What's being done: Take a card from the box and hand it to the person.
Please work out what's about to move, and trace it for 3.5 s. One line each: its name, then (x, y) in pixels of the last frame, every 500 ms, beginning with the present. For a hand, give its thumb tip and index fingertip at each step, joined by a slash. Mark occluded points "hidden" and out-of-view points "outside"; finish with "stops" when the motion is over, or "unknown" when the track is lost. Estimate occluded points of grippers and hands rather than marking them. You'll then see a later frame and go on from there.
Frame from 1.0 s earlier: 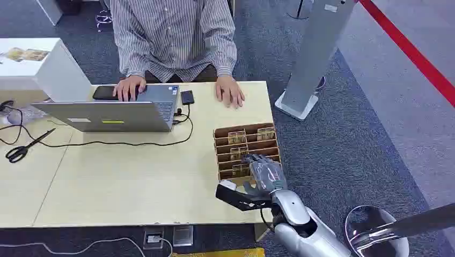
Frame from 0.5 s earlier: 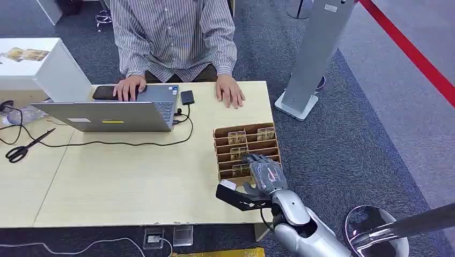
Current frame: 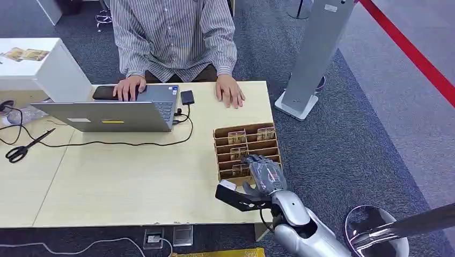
gold printed card: (242, 170) (242, 173) (243, 174) (243, 176) (244, 177) hidden hidden (245, 114)
robot hand: (245, 183)/(242, 160) (244, 185)/(241, 167) (244, 183)/(241, 170) (243, 181)/(242, 172) (244, 172)/(242, 166) (245, 152)/(242, 147) (247, 133)/(245, 128) (250, 119)/(249, 113)
human hand on the right: (220, 100)/(227, 107) (220, 100)/(227, 107) (220, 100)/(227, 107) (220, 100)/(227, 107) (219, 100)/(228, 108) (218, 98)/(229, 110) (219, 106)/(228, 118) (220, 118)/(225, 127)

